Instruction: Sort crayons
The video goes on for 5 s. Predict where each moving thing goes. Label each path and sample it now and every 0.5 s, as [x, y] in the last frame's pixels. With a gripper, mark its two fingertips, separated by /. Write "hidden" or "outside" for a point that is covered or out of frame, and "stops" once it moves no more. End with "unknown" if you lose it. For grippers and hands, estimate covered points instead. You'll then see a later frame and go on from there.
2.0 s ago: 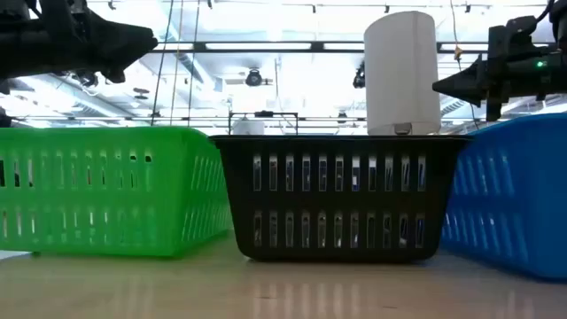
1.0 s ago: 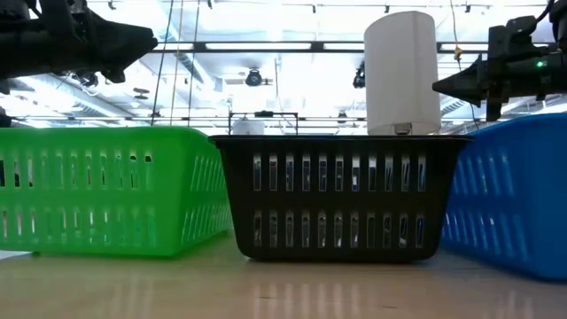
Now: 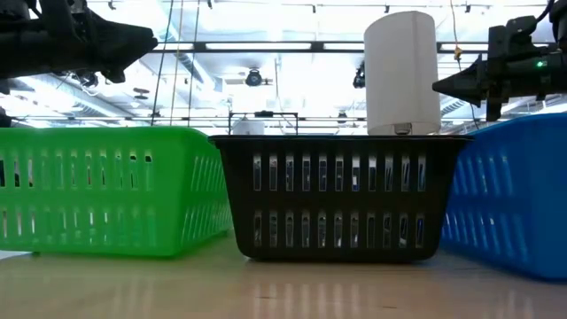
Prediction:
robot's left gripper: [155, 42]/[151, 34] [155, 42]/[151, 34] [156, 43]/[150, 32] [156, 42]/[150, 29] [159, 49]/[154, 37] [183, 86]/[183, 78] [197, 89]/[197, 83] [197, 89]/[196, 81] [196, 91]/[195, 84] [203, 92]/[198, 82] [201, 108]/[195, 100]
robot's right gripper: [432, 87]/[432, 88] [432, 87]/[432, 88] [432, 87]/[432, 88] [433, 74]/[434, 75] [435, 61]/[435, 62] [413, 74]/[413, 75] [358, 72]/[359, 73] [318, 75]/[318, 76] [308, 71]/[309, 72] [290, 96]/[291, 97] [279, 101]/[282, 103]

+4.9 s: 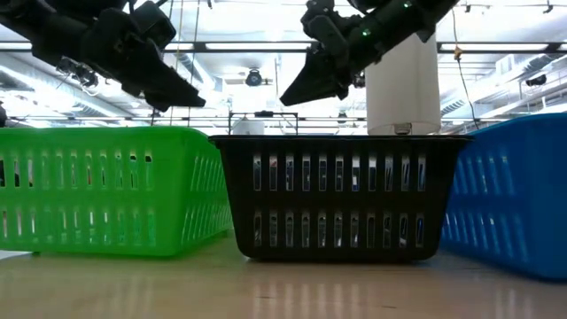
robot's left gripper: [202, 103]/[196, 95] [197, 101]/[189, 95] [184, 115]/[175, 111] [187, 119]/[180, 116] [187, 130]/[182, 130] [185, 130]/[179, 131] [176, 131]/[169, 133] stops
robot's right gripper: [283, 100]/[285, 102] [278, 96]/[280, 98] [284, 100]/[286, 102] [286, 103]/[288, 103] [281, 96]/[284, 97] [282, 111]/[285, 112] [310, 138]/[312, 138] [371, 168]/[370, 166] [412, 169]/[409, 167] [425, 172]/[421, 169] [425, 183]/[422, 181]

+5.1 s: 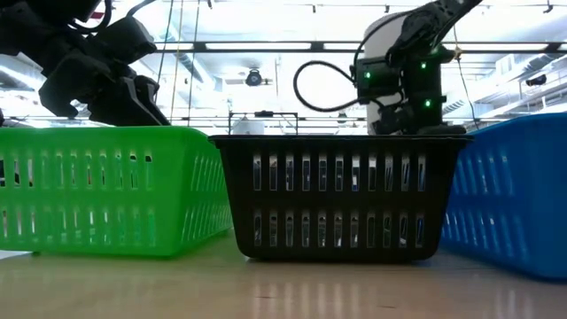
gray marker with dark cap: hidden hidden hidden hidden hidden hidden hidden [389, 123] [440, 105] hidden hidden
robot's right gripper: [427, 187]/[423, 186] [431, 193]/[426, 192] [441, 208]/[436, 206] [443, 212]/[441, 211] [437, 208]/[436, 208] [410, 187]/[410, 187] [385, 157]/[384, 157] [390, 123]/[389, 125] [425, 101]/[425, 105] [504, 147]/[505, 151] [509, 178]/[515, 187]

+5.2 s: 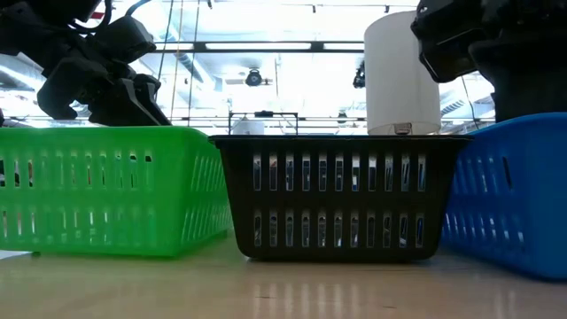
robot's right gripper: [504, 176]/[510, 185] [442, 132]/[447, 140] [412, 131]/[414, 139] [385, 131]/[387, 137] [380, 152]/[381, 154] [384, 163]/[383, 162] [402, 180]/[396, 177] [397, 197]/[390, 193] [403, 208]/[394, 204] [402, 212]/[394, 209] [400, 213]/[397, 211]

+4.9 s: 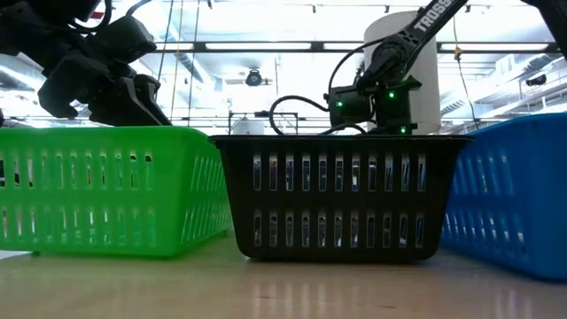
crayon with striped wrapper: hidden hidden hidden hidden [369, 115] [387, 102] [410, 87] [435, 72] [485, 130] hidden hidden
robot's left gripper: [175, 133]/[167, 135] [175, 133]/[167, 135] [175, 132]/[168, 134] [177, 130]/[170, 131] [197, 104]/[192, 105] [214, 80]/[212, 80] [221, 65]/[221, 65] [225, 40]/[224, 39] [223, 10]/[217, 7] [221, 1]/outside [221, 9]/[212, 7]
robot's right gripper: [401, 213]/[396, 211] [401, 210]/[399, 209] [387, 177]/[385, 177] [367, 144]/[365, 144] [375, 122]/[374, 122] [395, 109]/[394, 110] [411, 94]/[411, 97] [439, 81]/[440, 87] [484, 144]/[487, 149] [484, 181]/[490, 186] [484, 146]/[491, 156]

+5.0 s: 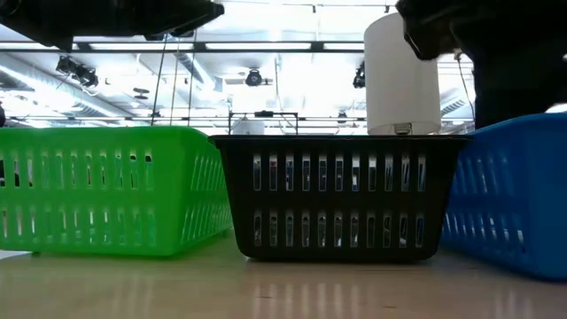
robot's left gripper: [221, 9]/[212, 7] [214, 54]/[202, 49] [194, 104]/[181, 97] [186, 117]/[174, 109] [182, 123]/[171, 115] [181, 125]/[171, 117] [183, 126]/[173, 118] stops
robot's right gripper: [484, 146]/[491, 156] [426, 136]/[430, 140] [395, 151]/[397, 151] [375, 159]/[376, 157] [381, 161]/[382, 158] [397, 169]/[398, 167] [390, 199]/[391, 199] [392, 213]/[393, 213] [391, 213]/[391, 213] [361, 187]/[362, 187] [335, 145]/[336, 146]

